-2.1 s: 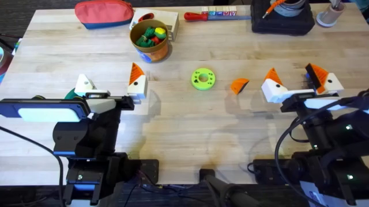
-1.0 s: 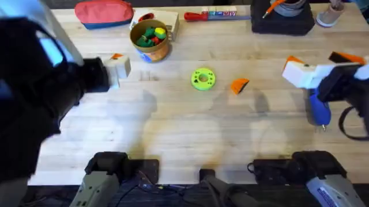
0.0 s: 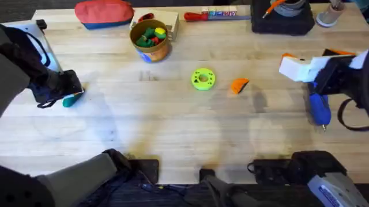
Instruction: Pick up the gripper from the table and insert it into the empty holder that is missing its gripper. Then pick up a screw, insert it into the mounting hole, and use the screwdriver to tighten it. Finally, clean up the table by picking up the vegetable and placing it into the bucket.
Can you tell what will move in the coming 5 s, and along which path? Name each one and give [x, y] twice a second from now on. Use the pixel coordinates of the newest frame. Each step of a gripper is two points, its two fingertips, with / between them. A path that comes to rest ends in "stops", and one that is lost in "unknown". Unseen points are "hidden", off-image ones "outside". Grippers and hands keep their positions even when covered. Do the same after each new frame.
left gripper: [54, 96]/[84, 89] [99, 62]/[141, 69] [154, 30]/[203, 49] [161, 25]/[214, 47] [169, 30]/[218, 60] [167, 46]/[214, 77] [163, 64]/[207, 95] [160, 79]/[202, 109] [161, 79]/[202, 110] [164, 82]/[205, 113] [168, 85]/[207, 118]
right gripper: [285, 53]/[325, 50] [285, 53]/[325, 50] [285, 53]/[325, 50] [285, 53]/[325, 50] [285, 53]/[325, 50] [285, 53]/[325, 50] [285, 53]/[325, 50] [285, 53]/[325, 50] [285, 53]/[325, 50] [278, 72]/[313, 70] [260, 87]/[288, 82]

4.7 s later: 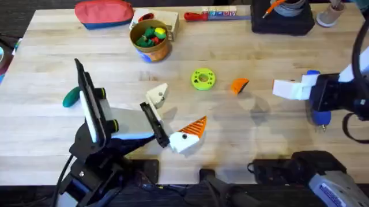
orange gripper finger piece: [239, 86] [239, 86] [239, 86] hidden hidden [239, 86] [239, 80] [245, 62] [223, 56] [204, 90] [192, 93]
right gripper: [273, 85]/[306, 83] [251, 88]/[277, 81] [236, 90]/[256, 80] [233, 91]/[250, 82] [235, 89]/[247, 84] [237, 87]/[242, 86] [238, 80]/[243, 80] [246, 58]/[250, 61] [225, 52]/[228, 56] [206, 86]/[209, 93] [196, 88]/[200, 96]

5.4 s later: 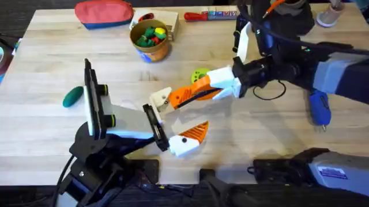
orange gripper finger piece: [183, 96] [178, 96] [173, 95] [168, 95] [169, 96] stops
left gripper: [171, 87]/[208, 121] [169, 86]/[207, 118] [168, 85]/[206, 116] [166, 85]/[205, 113] [174, 87]/[205, 114] [181, 90]/[206, 115] [189, 93]/[206, 116] stops
right gripper: [188, 90]/[193, 98] [182, 91]/[187, 99] [176, 91]/[181, 100] [170, 91]/[175, 101] [179, 83]/[186, 88] [189, 74]/[198, 75] [198, 66]/[209, 62] [192, 81]/[202, 76] [193, 85]/[201, 80] [195, 83]/[199, 81] [198, 81]/[201, 79]

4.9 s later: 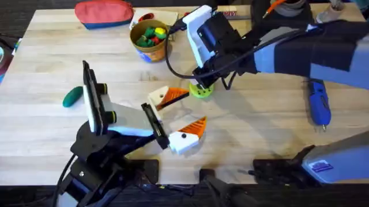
orange gripper finger piece: [172, 97] [172, 97] [172, 97] [173, 98] [174, 98] [174, 98] [174, 98] [174, 98] hidden [174, 99] [178, 104]
small black screw: hidden hidden [218, 66] hidden hidden hidden hidden hidden hidden [164, 97] [166, 103]
left gripper: [189, 93]/[206, 116] [189, 93]/[206, 116] [189, 93]/[206, 116] [190, 93]/[207, 118] [191, 94]/[207, 119] [191, 94]/[208, 120] [191, 94]/[208, 120] [191, 94]/[208, 121] [191, 94]/[208, 120] [192, 95]/[207, 119] [195, 100]/[203, 113]
right gripper: [196, 83]/[199, 81] [206, 73]/[209, 72] [219, 64]/[220, 66] [182, 69]/[184, 72] [164, 88]/[166, 91] [161, 94]/[163, 97] [161, 95]/[163, 97] [158, 100]/[163, 95] [173, 95]/[193, 72] [218, 93]/[250, 66] [243, 123]/[268, 100]

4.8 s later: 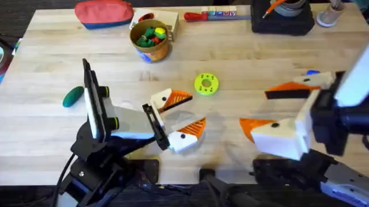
orange gripper finger piece: [175, 100] [183, 109] stops
small black screw: [164, 99] [170, 109] stops
blue electric screwdriver: [318, 99] [318, 99] [318, 99] [318, 99] [318, 99] [318, 99] [320, 91] [326, 73] [332, 54] [302, 39] [245, 39]
left gripper: [193, 97]/[205, 117] [199, 105]/[199, 106] stops
right gripper: [240, 118]/[266, 95] [247, 130]/[272, 108] [262, 96]/[284, 84] [275, 77]/[295, 71] [286, 82]/[306, 77] [296, 86]/[317, 83] [307, 80]/[328, 79] [320, 56]/[338, 59] [332, 32]/[348, 40] [304, 15]/[321, 20] [244, 14]/[264, 9]

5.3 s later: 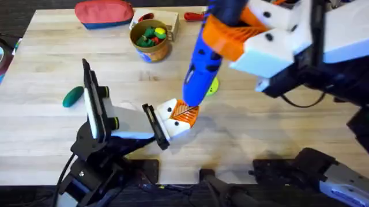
blue electric screwdriver: [209, 49] [188, 51] [171, 53] [167, 55] [165, 56] [165, 55] [165, 56] [166, 57] [166, 57] [167, 58] [163, 58]
right gripper: [205, 24]/[228, 9] [179, 36]/[199, 19] [157, 47]/[175, 28] [152, 49]/[172, 30] [150, 50]/[170, 31] [150, 50]/[170, 30] [150, 51]/[170, 31] [151, 52]/[171, 32] [151, 52]/[172, 32] [152, 52]/[172, 32] [148, 51]/[167, 33]

